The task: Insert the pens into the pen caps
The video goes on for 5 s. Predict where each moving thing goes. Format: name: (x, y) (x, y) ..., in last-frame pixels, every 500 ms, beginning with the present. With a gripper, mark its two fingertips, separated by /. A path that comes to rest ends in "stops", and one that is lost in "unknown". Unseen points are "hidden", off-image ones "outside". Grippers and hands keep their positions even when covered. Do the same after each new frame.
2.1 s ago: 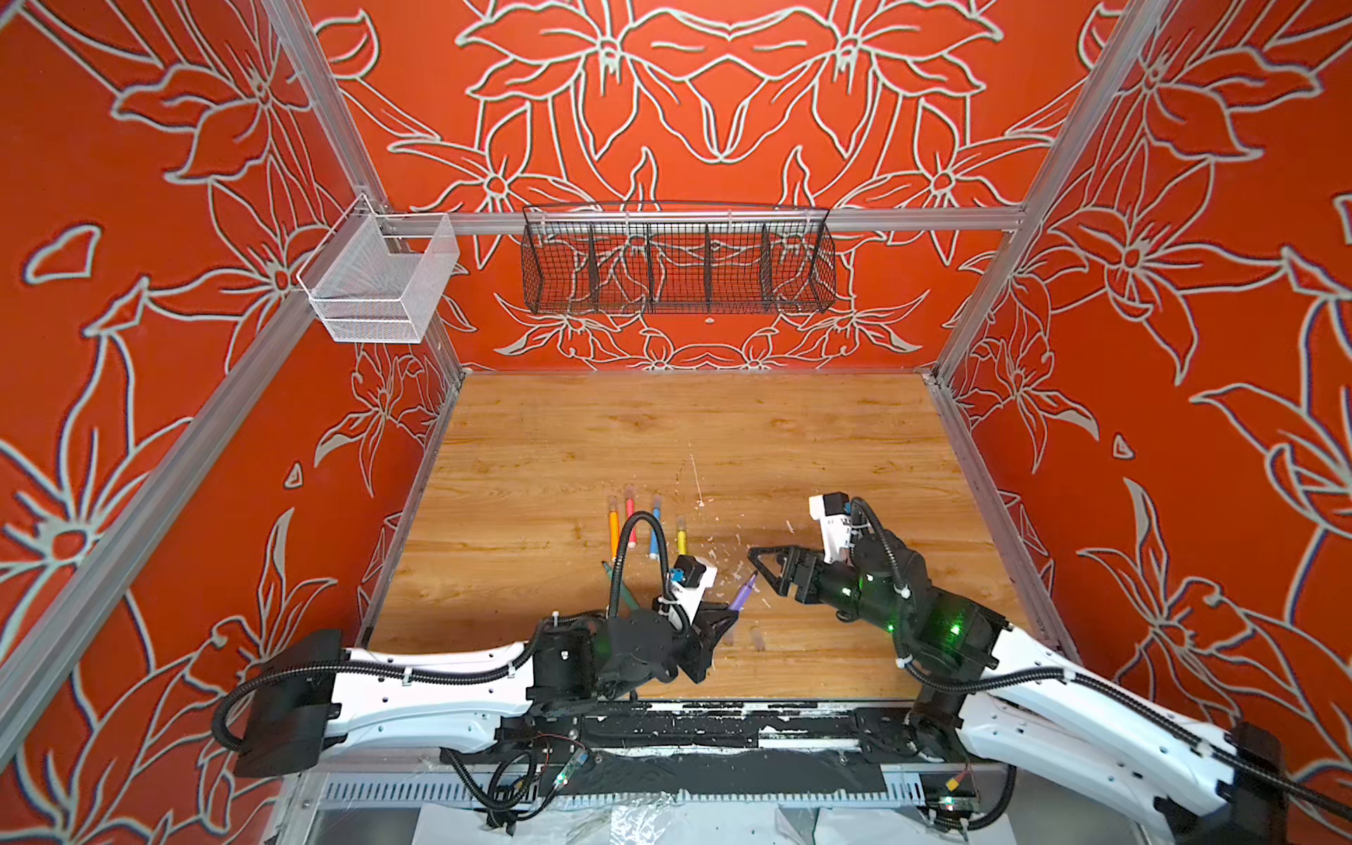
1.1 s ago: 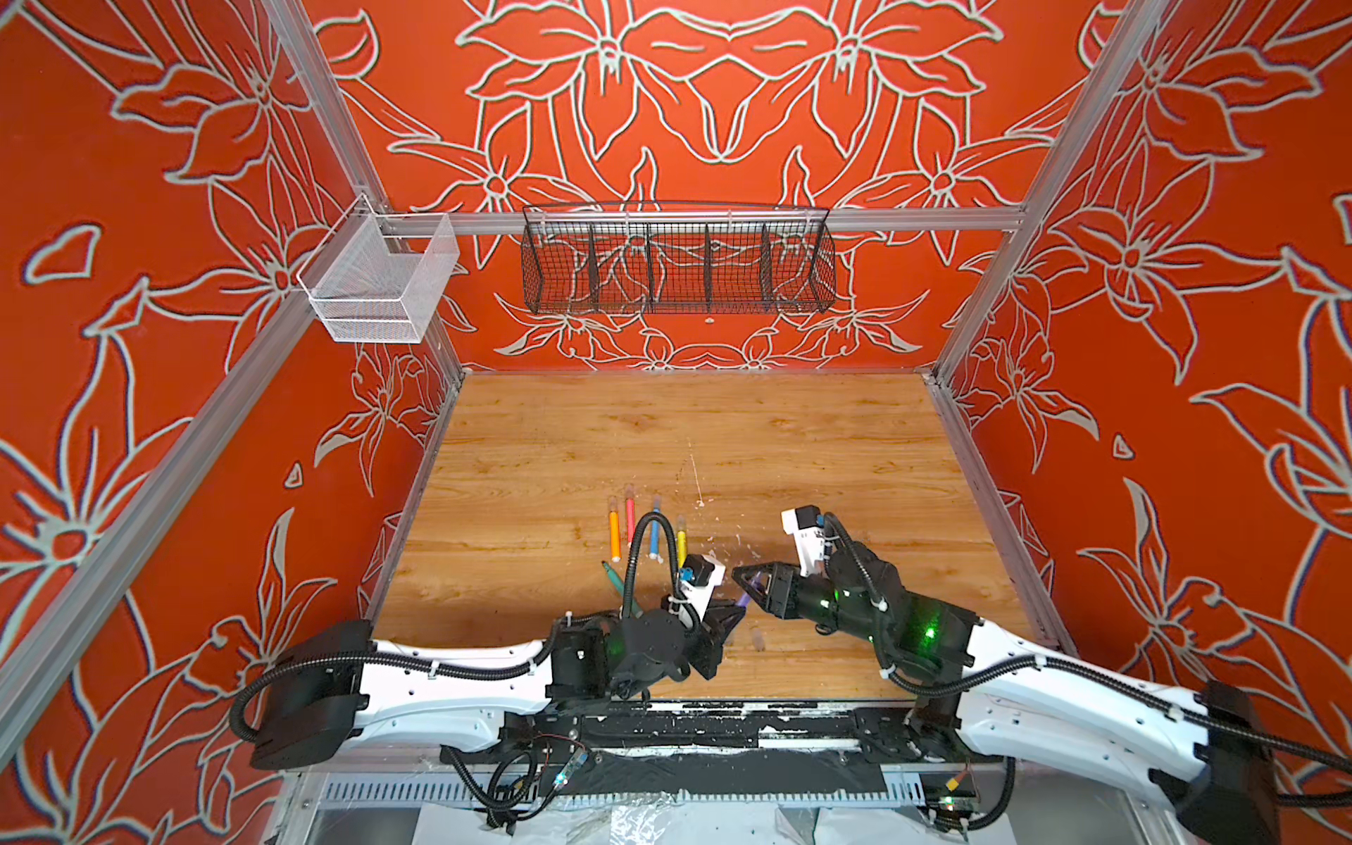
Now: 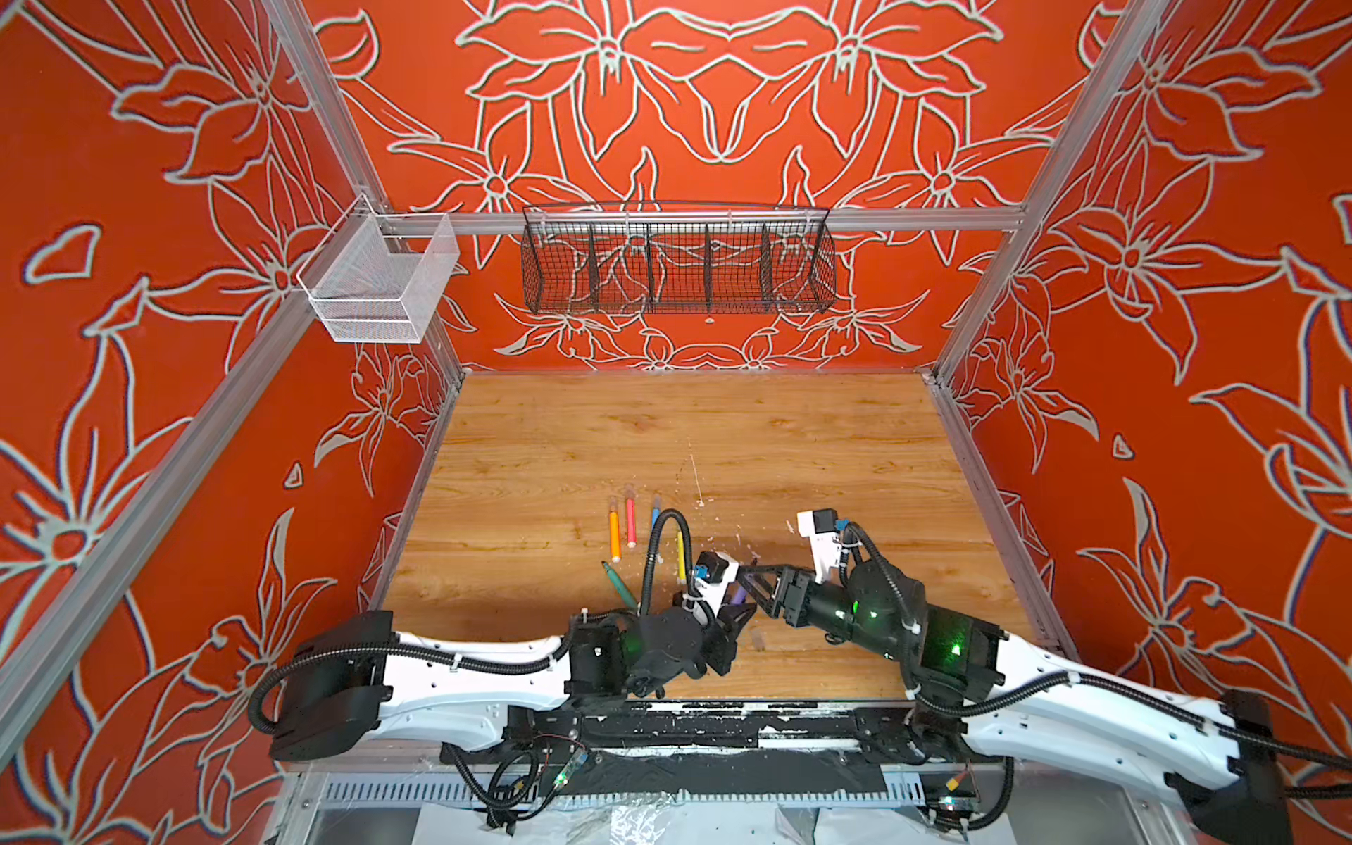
purple pen: (733, 604) (696, 578) (656, 562) (642, 565) (641, 568) (646, 573) (658, 580) (675, 580) (692, 576) stops
clear pen cap: (758, 636) (758, 636) (758, 636) hidden hidden hidden hidden hidden (724, 514) (713, 518) (709, 523)
left gripper: (731, 604)/(754, 608) (691, 588)/(712, 589) (650, 579)/(671, 579) (636, 582)/(657, 581) (636, 585)/(657, 583) (641, 588)/(665, 587) (652, 594)/(676, 596) (669, 594)/(692, 596) (686, 589)/(709, 591) stops
right gripper: (739, 568)/(741, 577) (733, 560)/(735, 568) (745, 587)/(750, 599) (746, 634)/(756, 652) (748, 641)/(758, 660) (748, 641)/(757, 660) (757, 590)/(763, 604) (747, 534)/(749, 544) (724, 506)/(722, 516) (713, 510)/(711, 521) (709, 514)/(707, 525)

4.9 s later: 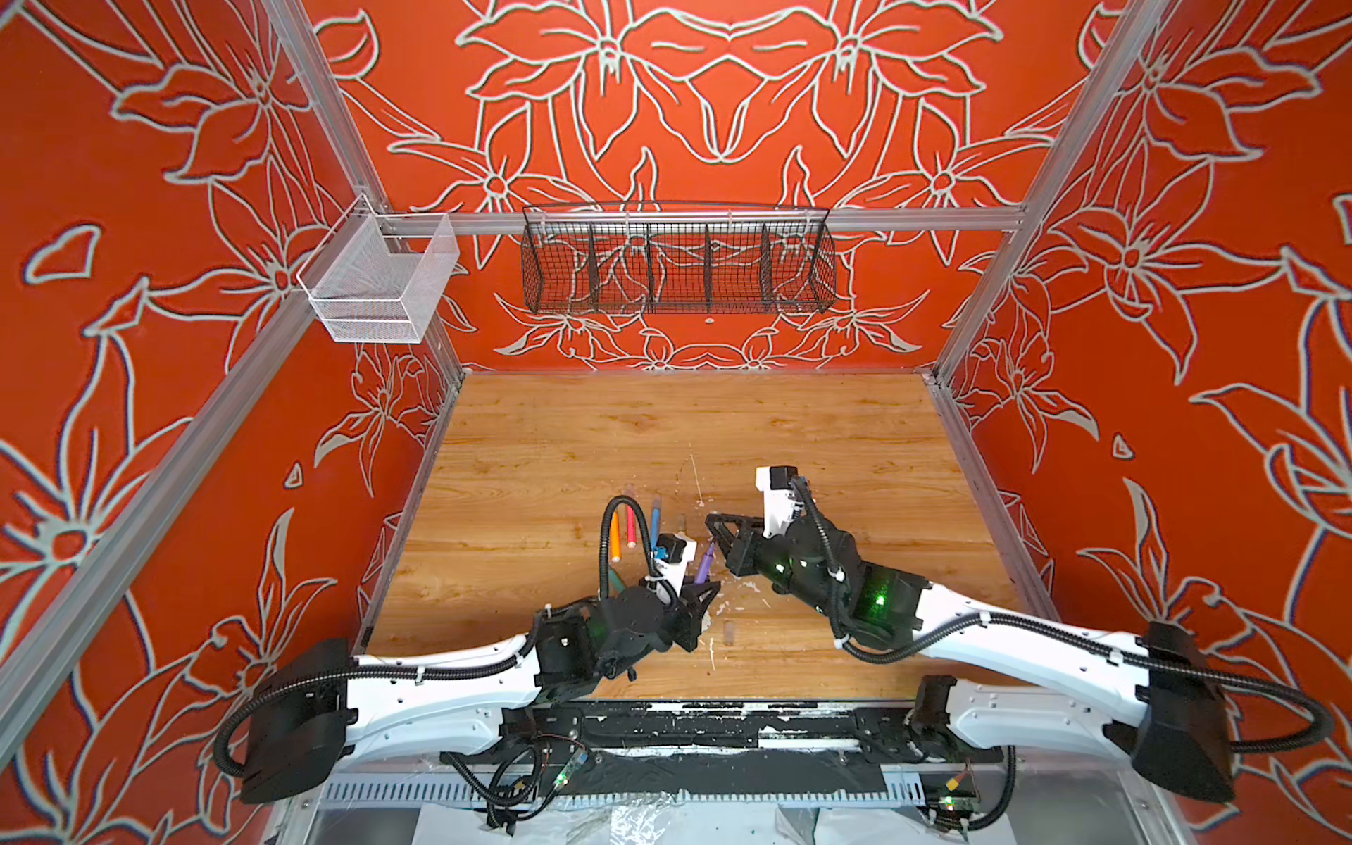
purple pen: (701, 572) (701, 570) (697, 571) (689, 575) (678, 585) (687, 579) (695, 584) (697, 583) (696, 574) (693, 558) (690, 544)
clear pen cap: (710, 522) (707, 526) (704, 528) (695, 541) (687, 549) (695, 541) (706, 550) (708, 549) (707, 539) (704, 524) (701, 510)
left gripper: (695, 583)/(718, 585) (695, 583)/(716, 585) (691, 581)/(715, 583) (684, 583)/(710, 583) (676, 591)/(703, 594) (684, 587)/(712, 589) (693, 591)/(721, 596) (695, 591)/(722, 596) (693, 581)/(718, 585) (689, 563)/(711, 568) (684, 549)/(706, 555)
right gripper: (710, 513)/(708, 524) (707, 518)/(705, 528) (703, 520)/(702, 530) (693, 530)/(693, 541) (684, 541)/(684, 549) (697, 541)/(695, 549) (699, 534)/(699, 544) (698, 526)/(696, 537) (699, 515)/(697, 525) (699, 497)/(697, 508) (698, 485)/(695, 495)

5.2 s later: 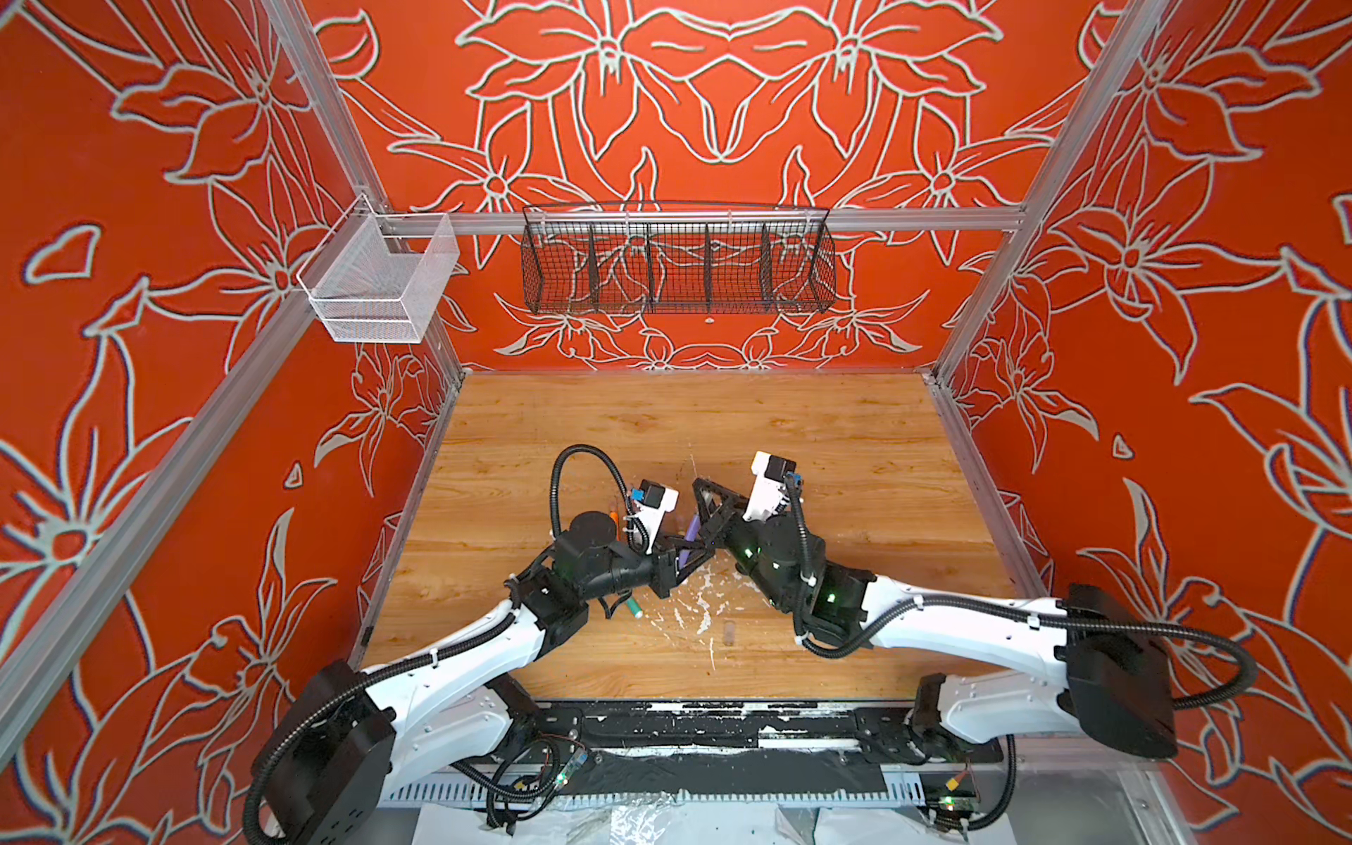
purple pen: (689, 539) (644, 500) (585, 522) hidden hidden (587, 539) stops
clear pen cap: (699, 505) (647, 472) (583, 501) hidden hidden hidden (572, 513) stops
left gripper: (682, 543)/(703, 549) (640, 511)/(663, 513) (580, 529)/(597, 531) (583, 533)/(601, 532) (583, 526)/(604, 520) (572, 537)/(594, 541) (598, 568)/(619, 575) (621, 589)/(642, 596) (642, 584)/(663, 593) (665, 575)/(682, 585) (661, 577)/(678, 587)
right gripper: (697, 480)/(695, 490) (688, 520)/(680, 537) (712, 496)/(711, 546) (706, 465)/(693, 501) (687, 444)/(674, 473) (682, 425)/(663, 454) (703, 429)/(687, 461) (733, 452)/(723, 488) (749, 470)/(743, 508) (767, 482)/(763, 524) (767, 488)/(765, 530)

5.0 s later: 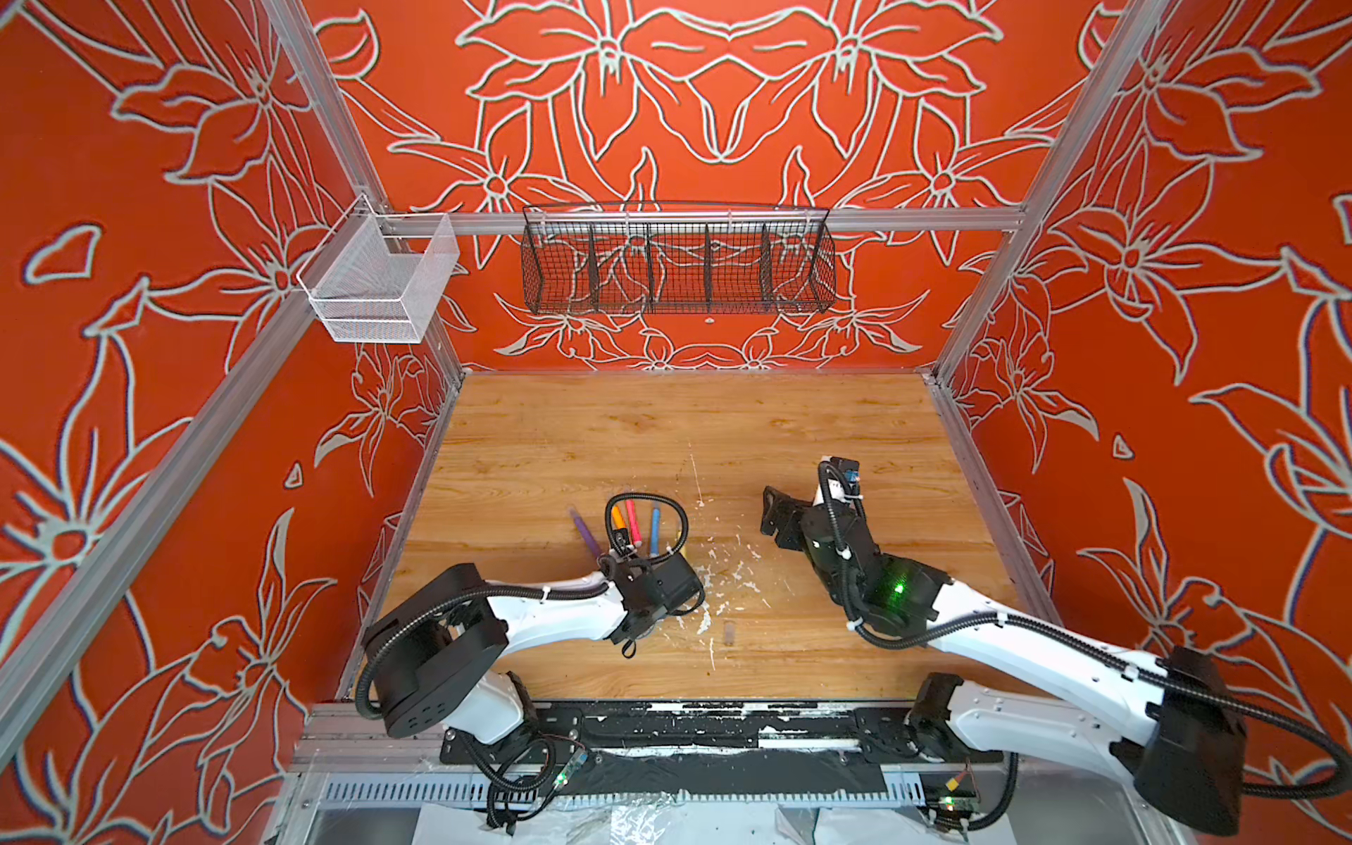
green pen: hidden hidden (657, 535) (673, 557) (674, 559) (678, 564) (680, 564) (679, 564) stops
left gripper: (661, 577)/(678, 587) (647, 553)/(662, 558) (648, 552)/(662, 556) (662, 572)/(675, 578) (665, 570)/(677, 577) (671, 571)/(684, 577) (672, 572)/(689, 579) (671, 572)/(691, 583) (668, 570)/(687, 581) (665, 566)/(687, 579) (667, 564)/(690, 569)
right gripper: (767, 488)/(765, 530) (742, 495)/(748, 532) (713, 507)/(720, 532) (692, 520)/(694, 530) (685, 526)/(687, 537) (676, 535)/(678, 546) (671, 537)/(673, 548) (667, 539)/(670, 550) (659, 541)/(663, 551) (661, 541)/(665, 551) (699, 545)/(699, 553)

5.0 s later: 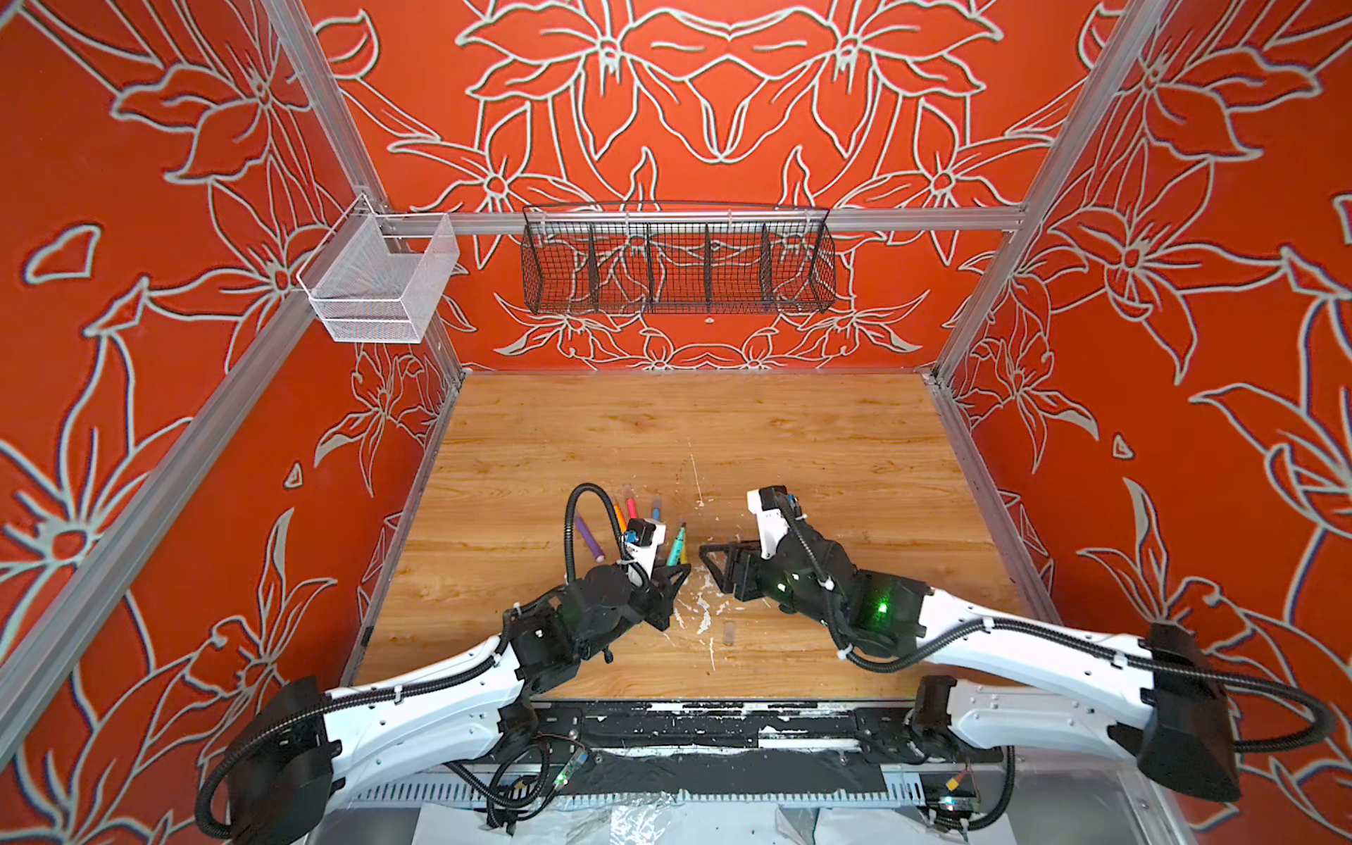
green pen: (674, 553) (684, 542) (686, 534) (671, 532) (657, 528) (657, 530) (657, 532) (658, 535) (689, 549) (715, 560) (720, 558)
left gripper: (668, 564)/(691, 568) (675, 553)/(698, 556) (678, 547)/(699, 549) (665, 544)/(687, 546) (651, 543)/(674, 543) (651, 544)/(674, 545) (651, 546)/(674, 547) (652, 547)/(675, 550) (681, 559)/(707, 563) (706, 568)/(733, 576) (712, 566)/(737, 575)
right gripper: (701, 545)/(701, 553) (742, 589)/(746, 606) (744, 624)/(755, 651) (726, 635)/(737, 658) (714, 646)/(727, 665) (721, 638)/(733, 659) (729, 630)/(740, 654) (738, 617)/(748, 640) (758, 550)/(760, 561) (762, 514)/(762, 525) (758, 497)/(757, 507)

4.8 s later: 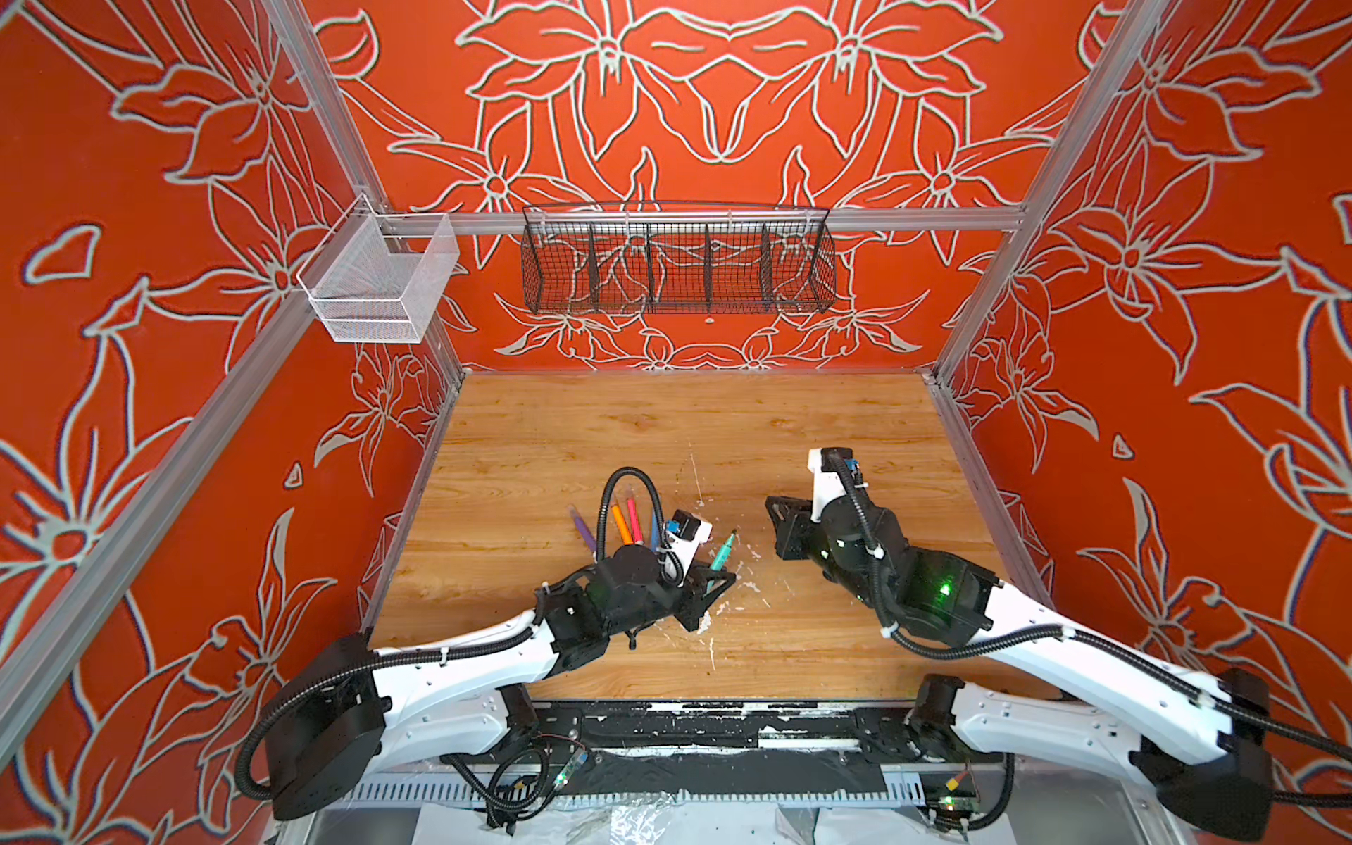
clear pen cap: hidden (748, 505) (740, 504) (736, 506) (732, 512) (728, 520) (725, 521) (720, 517) (718, 518) (728, 529) (731, 532)
right gripper: (767, 496)/(767, 507) (748, 499)/(746, 507) (740, 495)/(738, 504) (736, 498)/(734, 506) (732, 503)/(728, 512) (728, 510)/(724, 520) (724, 517)/(720, 525) (717, 531)/(710, 540) (736, 530)/(721, 542) (726, 510)/(721, 518) (714, 505)/(710, 513)

